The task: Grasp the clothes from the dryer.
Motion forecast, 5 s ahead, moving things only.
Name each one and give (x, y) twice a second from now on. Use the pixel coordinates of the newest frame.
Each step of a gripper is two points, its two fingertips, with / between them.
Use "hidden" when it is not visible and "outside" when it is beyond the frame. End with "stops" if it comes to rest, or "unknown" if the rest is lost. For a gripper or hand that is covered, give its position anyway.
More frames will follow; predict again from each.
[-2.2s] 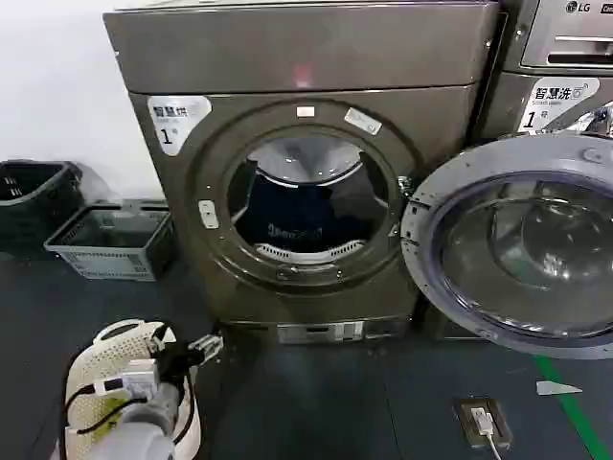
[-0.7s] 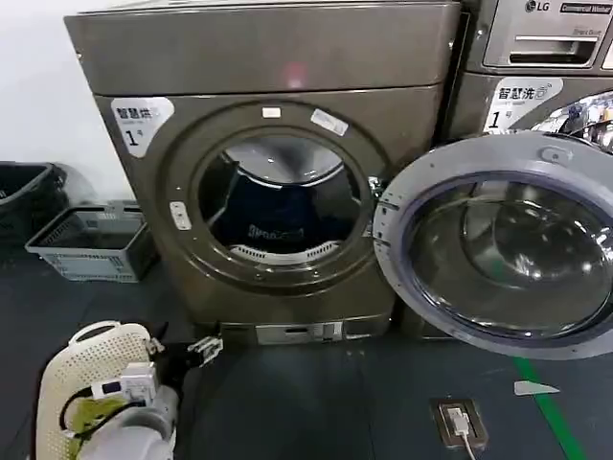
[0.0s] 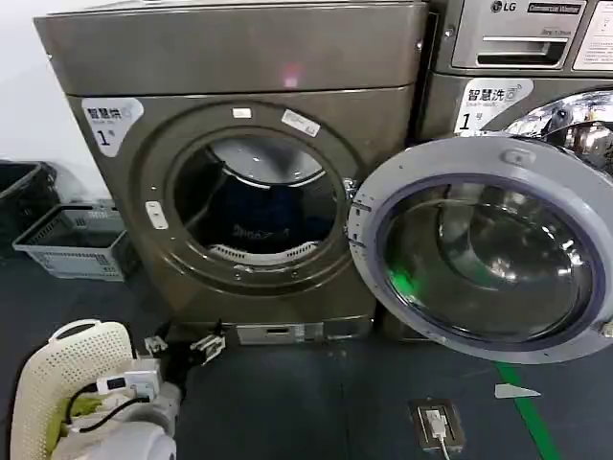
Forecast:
dark navy garment: (259, 218) (245, 219) (245, 219) (243, 223) (239, 228) (239, 235) (236, 242) (231, 250) (227, 260) (224, 270) (220, 280)

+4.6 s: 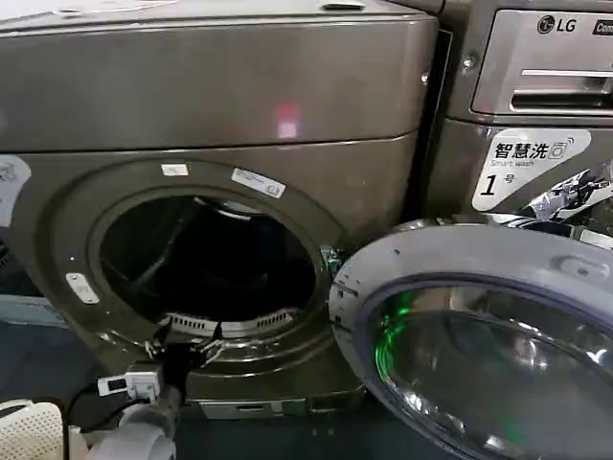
dark navy garment: (224, 272) (219, 282) (215, 293) (212, 302) (210, 310) stops
black robot gripper: (171, 321)/(220, 322) (170, 324)/(218, 324) (170, 324)/(218, 324) (170, 323)/(218, 322) (170, 321)/(218, 320) (178, 304)/(222, 303) (185, 287)/(225, 286) (190, 288)/(228, 286) (194, 289)/(231, 286) (198, 291)/(233, 287) (194, 299)/(227, 295)

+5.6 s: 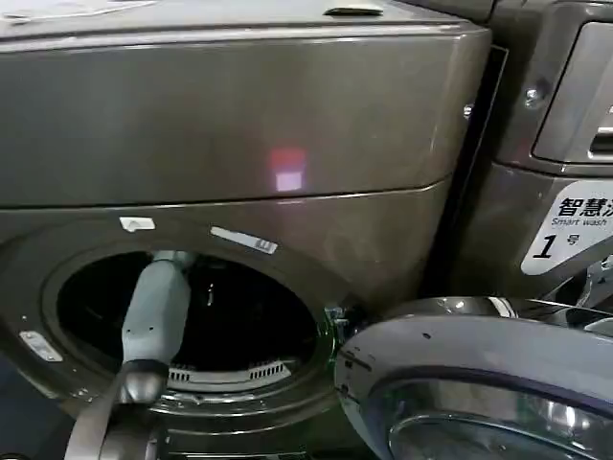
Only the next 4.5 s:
dark navy garment: (210, 310) (210, 310) (210, 310) (210, 310) (212, 310) (214, 309) (222, 306) (234, 302) (243, 300) (244, 300)
black robot gripper: (190, 309)/(221, 305) (192, 312)/(224, 309) (195, 317)/(226, 313) (198, 320)/(226, 316) (206, 316)/(225, 313) (213, 312)/(224, 311) (230, 298)/(237, 297) (247, 278)/(254, 278) (255, 262)/(262, 262) (252, 255)/(260, 255)

